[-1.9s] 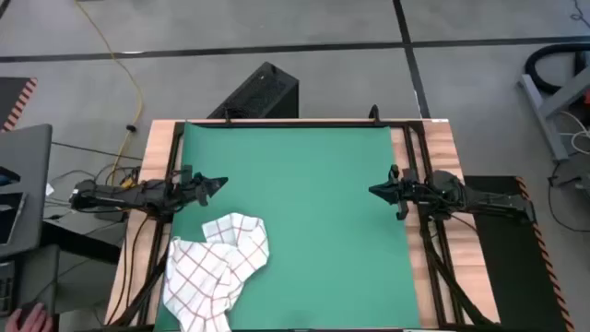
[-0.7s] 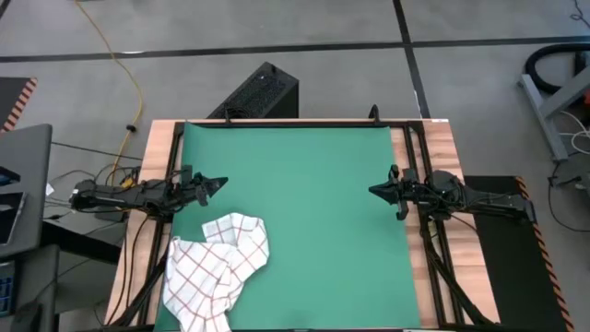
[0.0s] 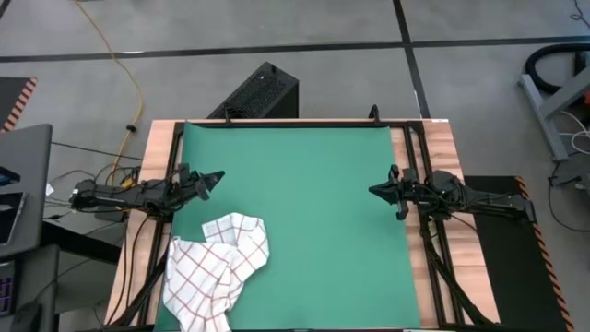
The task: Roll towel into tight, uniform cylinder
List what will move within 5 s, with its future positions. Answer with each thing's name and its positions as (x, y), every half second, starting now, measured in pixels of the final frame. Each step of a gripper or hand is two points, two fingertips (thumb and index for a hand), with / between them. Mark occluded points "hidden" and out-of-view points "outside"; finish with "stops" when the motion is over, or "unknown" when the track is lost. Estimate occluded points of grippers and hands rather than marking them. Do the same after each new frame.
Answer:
white towel with red checks: (212, 274) (212, 274) (212, 274) (212, 274) (212, 274) (212, 274) (212, 274) (213, 273) (213, 273) (219, 264) (232, 242)
robot's left gripper: (225, 172)/(225, 172) (224, 171)/(224, 171) (221, 167)/(221, 167) (218, 169)/(217, 171) (237, 195)/(239, 202) (213, 213)/(217, 220) (207, 225)/(210, 232) (203, 224)/(206, 231) (209, 231)/(210, 232) (234, 211)/(234, 211) (241, 179)/(241, 179)
robot's right gripper: (368, 190)/(368, 189) (368, 190)/(368, 189) (368, 190)/(368, 189) (368, 188)/(368, 187) (368, 189)/(368, 186) (368, 189)/(367, 186) (368, 189)/(367, 186) (368, 189)/(367, 186) (368, 189)/(367, 186) (368, 192)/(367, 190) (358, 204)/(358, 204)

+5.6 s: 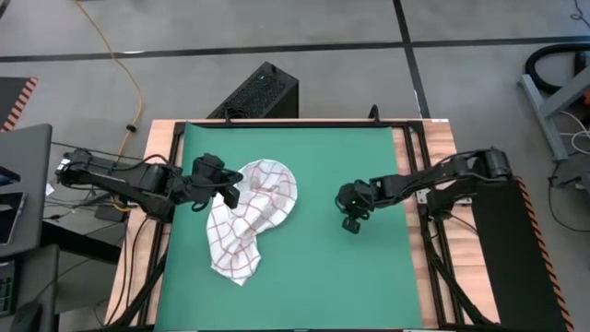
white towel with red checks: (247, 217) (252, 216) (257, 216) (263, 203) (272, 148) (275, 146) (282, 131) (284, 127) (280, 128) (279, 129) (282, 124)
green mat: (289, 230) (296, 230) (302, 230) stops
robot's left gripper: (242, 174)/(242, 174) (242, 174)/(242, 174) (242, 174)/(242, 174) (253, 153)/(253, 154) (234, 104)/(234, 104) (260, 74)/(260, 74) (259, 29)/(259, 29) (261, 34)/(261, 35) (248, 31)/(248, 31) (247, 30)/(247, 30) (241, 24)/(241, 24)
robot's right gripper: (341, 212)/(341, 212) (367, 210)/(367, 210) (351, 200)/(351, 200) (323, 172)/(326, 167) (311, 164)/(317, 154) (307, 170)/(312, 155) (313, 182)/(316, 167) (307, 181)/(312, 168) (310, 171)/(316, 158) (313, 177)/(317, 167) (322, 143)/(322, 143)

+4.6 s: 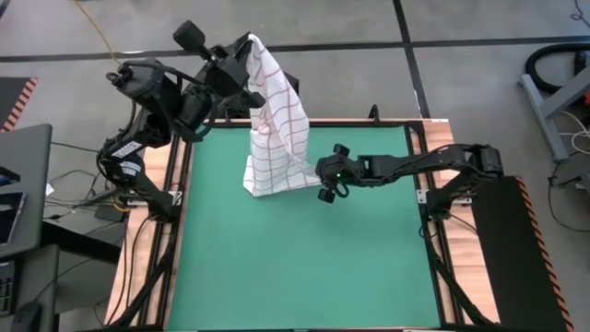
white towel with red checks: (279, 129) (283, 123) (286, 100) (293, 110) (301, 105) (312, 75) (313, 70) (306, 116) (305, 167) (304, 186) (305, 191)
robot's left gripper: (247, 30)/(247, 30) (235, 20)/(235, 20) (212, 3)/(212, 3) (224, 51)/(224, 51) (240, 129)/(240, 129) (226, 23)/(226, 23) (206, 2)/(206, 2) (220, 121)/(220, 121) (205, 205)/(205, 205) (203, 229)/(203, 229) (203, 229)/(206, 237)
robot's right gripper: (315, 173)/(316, 169) (327, 130)/(327, 130) (363, 68)/(364, 68) (372, 84)/(372, 83) (364, 154)/(364, 153) (403, 52)/(403, 52) (430, 23)/(430, 23) (372, 138)/(372, 137) (373, 206)/(373, 205) (373, 227)/(373, 227) (372, 236)/(372, 235)

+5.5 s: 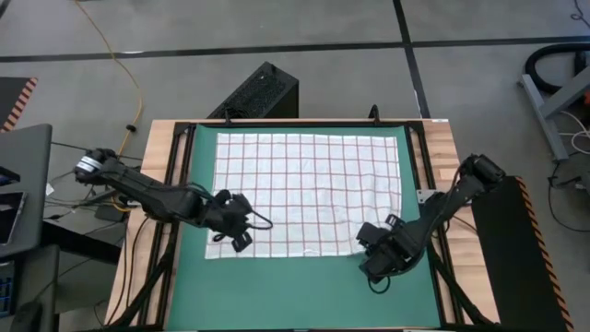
white towel with red checks: (305, 196) (305, 196) (305, 196) (305, 196) (305, 196) (304, 196) (297, 195) (280, 193) (271, 195) (264, 198) (266, 199)
robot's left gripper: (251, 220)/(253, 225) (253, 238)/(254, 241) (251, 240)/(252, 243) (250, 242)/(251, 245) (252, 237)/(253, 240) (263, 225)/(264, 229) (266, 225)/(267, 229) (244, 217)/(244, 217) (222, 210)/(222, 210) (230, 219)/(230, 219) (255, 227)/(255, 227)
robot's right gripper: (371, 249)/(375, 242) (388, 261)/(397, 248) (397, 259)/(406, 247) (395, 266)/(403, 254) (400, 264)/(403, 261) (401, 254)/(401, 254) (356, 226)/(356, 226) (294, 208)/(294, 208) (258, 224)/(258, 224) (258, 216)/(258, 216) (265, 213)/(265, 213)

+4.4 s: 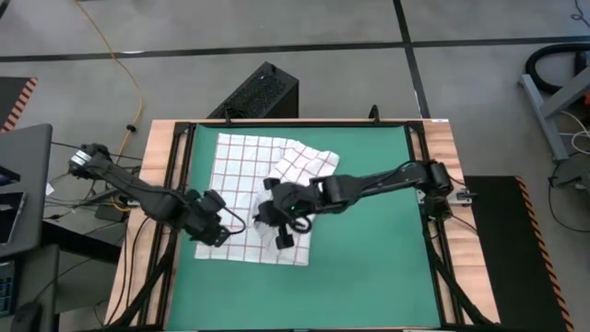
white towel with red checks: (264, 198) (264, 198) (276, 204) (273, 205) (269, 206) (269, 207) stops
hand on the right: outside outside outside outside outside outside outside outside outside (318, 329)/(313, 312) (308, 328)/(301, 309)
robot's left gripper: (223, 218)/(223, 218) (249, 224)/(249, 224) (277, 229)/(277, 229) (221, 207)/(221, 207) (206, 198)/(206, 198) (208, 198)/(208, 198) (208, 198)/(208, 198) (210, 201)/(210, 201) (211, 199)/(211, 199) (211, 196)/(211, 196) (212, 194)/(212, 194)
robot's right gripper: (254, 219)/(254, 219) (264, 216)/(264, 216) (279, 206)/(279, 206) (271, 215)/(271, 215) (243, 238)/(243, 238) (233, 251)/(233, 251) (227, 255)/(227, 255) (229, 258)/(224, 247) (252, 171)/(249, 158) (291, 145)/(291, 135) (284, 154)/(281, 144)

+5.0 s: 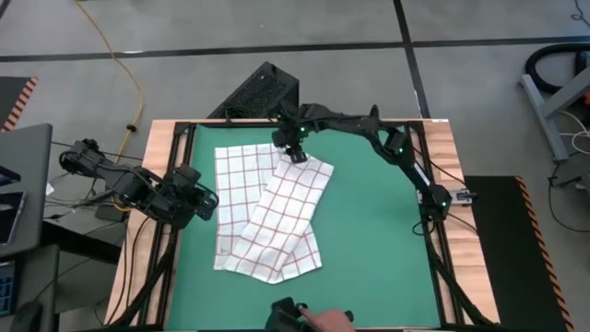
white towel with red checks: (269, 211) (269, 211) (270, 210) (270, 208) (270, 207) (267, 208) (265, 205) (264, 202) stops
hand on the right: (308, 328)/(301, 309) (309, 328)/(302, 311) (308, 329)/(303, 314) (308, 330)/(303, 317) (302, 330)/(297, 321) outside outside (242, 330)/(240, 326) (245, 330)/(243, 319) (251, 327)/(249, 311) (256, 326)/(254, 308)
robot's left gripper: (212, 194)/(212, 194) (212, 194)/(212, 194) (212, 196)/(212, 196) (212, 195)/(212, 195) (212, 195)/(212, 195) (211, 197)/(211, 197) (211, 199)/(211, 199) (211, 200)/(211, 200) (212, 196)/(212, 196) (216, 182)/(216, 182) (229, 177)/(229, 177)
robot's right gripper: (284, 154)/(281, 144) (286, 155)/(283, 147) (288, 160)/(286, 154) (290, 152)/(290, 151) (285, 143)/(285, 142) (261, 148)/(260, 147) (240, 126)/(240, 125) (227, 135)/(227, 134) (227, 133)/(228, 127) (228, 123)/(231, 108) (238, 133)/(239, 119)

